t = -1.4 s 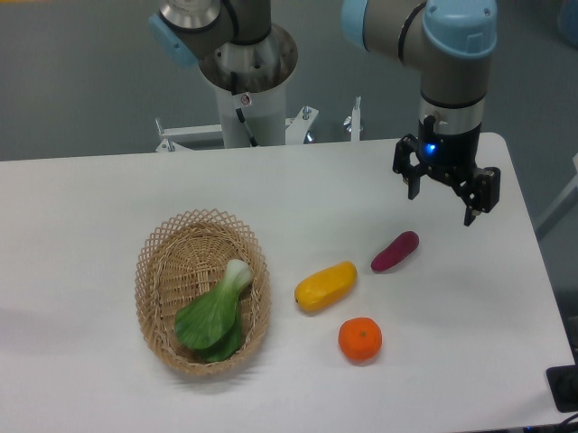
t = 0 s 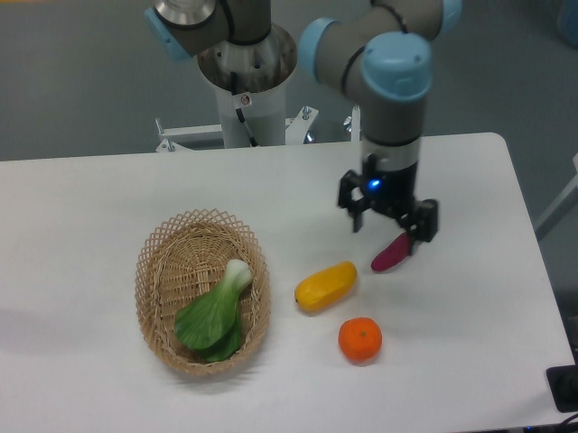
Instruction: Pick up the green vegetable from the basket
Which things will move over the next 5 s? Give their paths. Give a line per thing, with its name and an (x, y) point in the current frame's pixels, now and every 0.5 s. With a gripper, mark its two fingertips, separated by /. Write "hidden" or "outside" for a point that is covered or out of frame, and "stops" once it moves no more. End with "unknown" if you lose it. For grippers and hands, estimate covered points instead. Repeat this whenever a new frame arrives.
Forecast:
green bok choy: (214, 314) (214, 314) (214, 314) (214, 314) (214, 314) (213, 315) (219, 318) (225, 320) (254, 313) (337, 300) (406, 278)
gripper: (411, 250)/(361, 229) (323, 270)/(275, 251) (266, 271)/(225, 248) (250, 280)/(212, 255) (256, 288)/(219, 263) (248, 287)/(226, 272) (243, 289)/(230, 280) (250, 289)/(236, 280) (287, 278)/(272, 269) (358, 266)/(339, 260) (437, 242)/(418, 235)

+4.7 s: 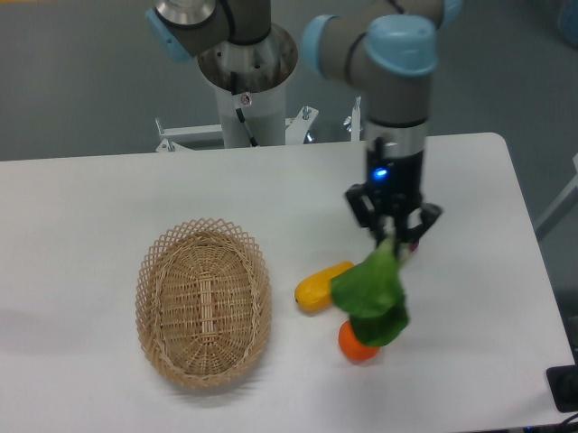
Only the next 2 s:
green bok choy: (374, 294) (411, 273) (416, 269) stops
gripper: (403, 257)/(384, 251) (441, 238)/(423, 231) stops

